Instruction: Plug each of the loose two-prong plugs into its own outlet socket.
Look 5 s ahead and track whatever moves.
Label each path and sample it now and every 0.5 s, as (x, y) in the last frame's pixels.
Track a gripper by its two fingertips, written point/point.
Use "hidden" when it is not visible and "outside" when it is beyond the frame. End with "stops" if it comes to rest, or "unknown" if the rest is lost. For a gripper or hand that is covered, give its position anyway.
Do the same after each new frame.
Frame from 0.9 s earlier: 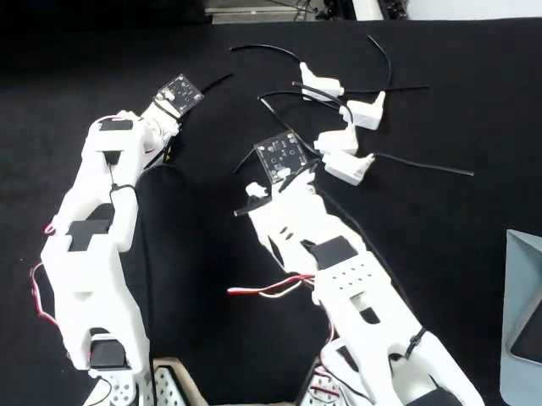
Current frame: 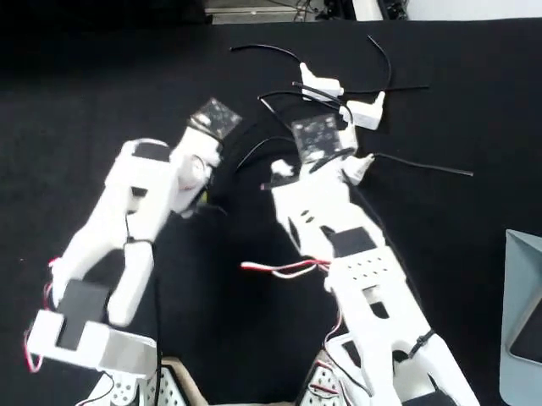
white two-prong plug with black cord: (283, 170) (294, 162) (293, 162) (259, 176) (202, 203) hidden hidden hidden hidden hidden hidden
left gripper: (206, 192)/(188, 178) (203, 222)/(185, 211) (187, 224)/(170, 218) (146, 211)/(129, 211) (110, 214)/(93, 218) (88, 222)/(72, 229) (82, 227)/(67, 233) stops
right gripper: (282, 176)/(297, 169) (293, 169)/(309, 164) (291, 169)/(307, 164) (258, 183)/(273, 175) (202, 212)/(214, 200) (177, 229)/(188, 215) (176, 233)/(187, 219) (174, 233)/(185, 219) (175, 233)/(186, 219) stops

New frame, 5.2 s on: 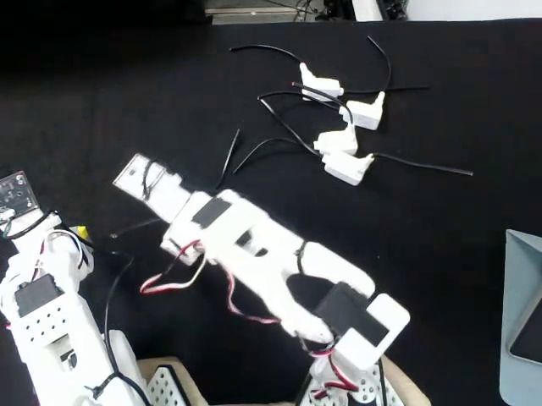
left gripper: (82, 227)/(67, 233) (83, 226)/(68, 233) (89, 225)/(73, 231) (95, 224)/(78, 230) (106, 217)/(88, 222) (119, 221)/(104, 224) (135, 245)/(121, 245) (136, 249)/(123, 249) (136, 251)/(123, 251) (136, 256)/(123, 256) (136, 262)/(124, 261)
right gripper: (179, 231)/(190, 217) (240, 179)/(254, 168) (252, 179)/(269, 167) (265, 179)/(283, 165) (287, 202)/(310, 190) (311, 220)/(337, 212) (311, 244)/(334, 236) (321, 255)/(339, 249) (328, 263)/(341, 259) stops

